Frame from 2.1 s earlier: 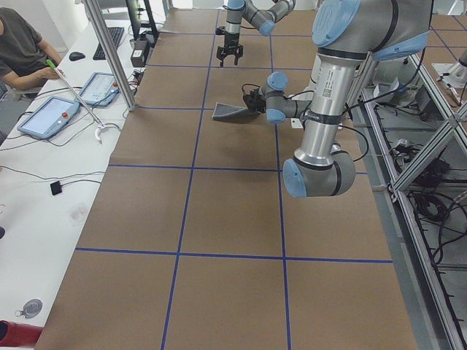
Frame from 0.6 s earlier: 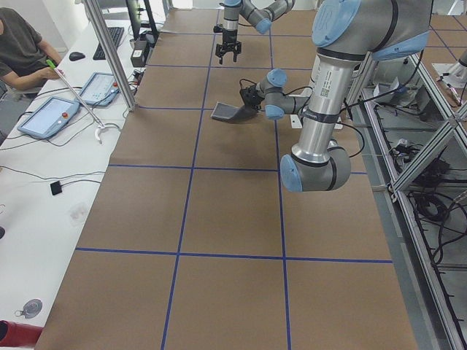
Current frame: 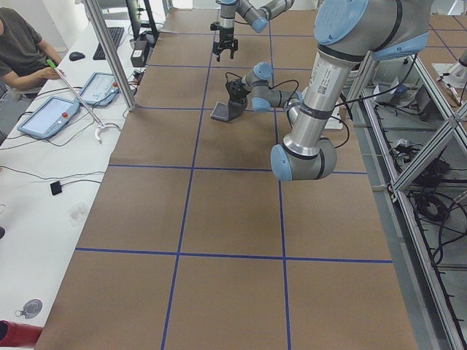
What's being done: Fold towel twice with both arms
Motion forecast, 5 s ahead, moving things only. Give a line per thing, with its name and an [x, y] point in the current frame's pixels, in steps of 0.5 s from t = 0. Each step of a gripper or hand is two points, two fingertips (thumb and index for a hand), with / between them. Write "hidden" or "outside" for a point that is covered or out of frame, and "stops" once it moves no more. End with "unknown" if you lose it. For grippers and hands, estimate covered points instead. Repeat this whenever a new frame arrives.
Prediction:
grey towel: [229, 111] [223, 110] [219, 110] [217, 111] stops
robot's left gripper: [232, 98]/[232, 98] [218, 97]/[218, 97] [211, 96]/[211, 96] [204, 99]/[203, 97] [201, 98]/[194, 85] [204, 100]/[196, 85] [204, 106]/[195, 91] [204, 109]/[195, 93] stops
robot's right gripper: [219, 62]/[232, 59] [218, 62]/[230, 59] [218, 62]/[230, 59] [219, 62]/[231, 59] [218, 62]/[231, 59] [217, 65]/[229, 62] [210, 74]/[222, 71] [201, 88]/[213, 86] [204, 98]/[216, 96] [206, 101]/[216, 99] [206, 101]/[215, 99]

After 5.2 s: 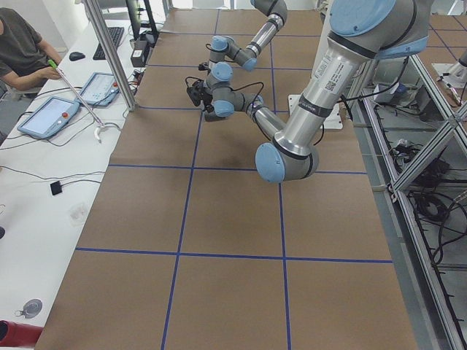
robot's right gripper: [206, 101]/[215, 100] [206, 102]/[215, 100] [207, 102]/[214, 101] [210, 101]/[210, 101] [212, 99]/[212, 99] [217, 100]/[218, 100] [219, 101]/[220, 101] [216, 100]/[225, 98] [216, 101]/[228, 98] [221, 106]/[233, 104] [222, 109]/[235, 107]

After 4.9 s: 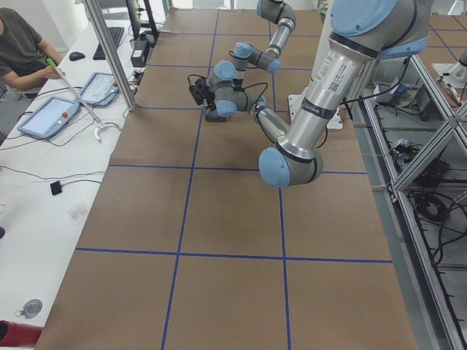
robot's right gripper: [222, 108]/[235, 107] [222, 111]/[233, 109] [224, 111]/[231, 111] [227, 110]/[228, 110] [226, 108]/[228, 108] [220, 103]/[221, 103] [217, 99]/[217, 99] [216, 99]/[217, 99] [214, 99]/[222, 98] [213, 95]/[225, 93] [201, 91]/[214, 89]

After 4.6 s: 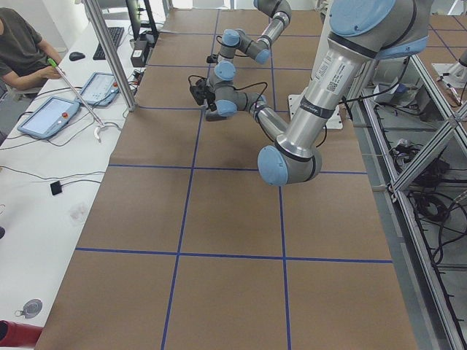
hand on the left: [58, 69]/[61, 75] [58, 69]/[61, 75] [58, 69]/[61, 75] [58, 69]/[61, 75] [58, 69]/[61, 75] [59, 69]/[62, 75] [59, 69]/[62, 74] [59, 69]/[62, 74] [59, 69]/[62, 74] [57, 61]/[61, 68] [55, 54]/[59, 60]
robot's left gripper: [208, 108]/[199, 93] [205, 104]/[196, 89] [210, 107]/[202, 93] [212, 111]/[205, 97] [210, 113]/[203, 98] [209, 115]/[203, 101] [209, 119]/[203, 104] [203, 120]/[196, 105] [192, 138]/[187, 120] [181, 183]/[184, 164] [183, 206]/[191, 187]
robot's right gripper: [211, 94]/[224, 92] [198, 87]/[211, 85] [189, 69]/[201, 66] [188, 64]/[200, 62] [188, 64]/[200, 62] [189, 65]/[201, 62] [189, 65]/[201, 62] [187, 61]/[199, 58] [189, 47]/[199, 44] [196, 31]/[204, 28] [205, 23]/[207, 18]

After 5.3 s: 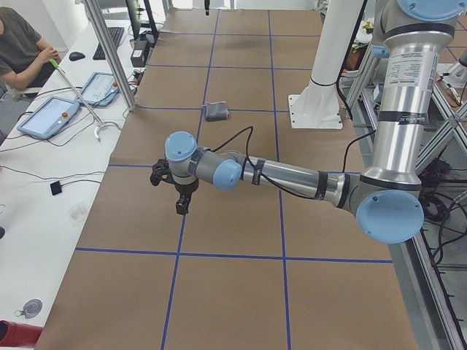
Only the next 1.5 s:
robot's left gripper: [186, 210]/[194, 189] [195, 235]/[203, 212] stops
robot's right gripper: [208, 17]/[209, 11] [215, 13]/[215, 8] stops

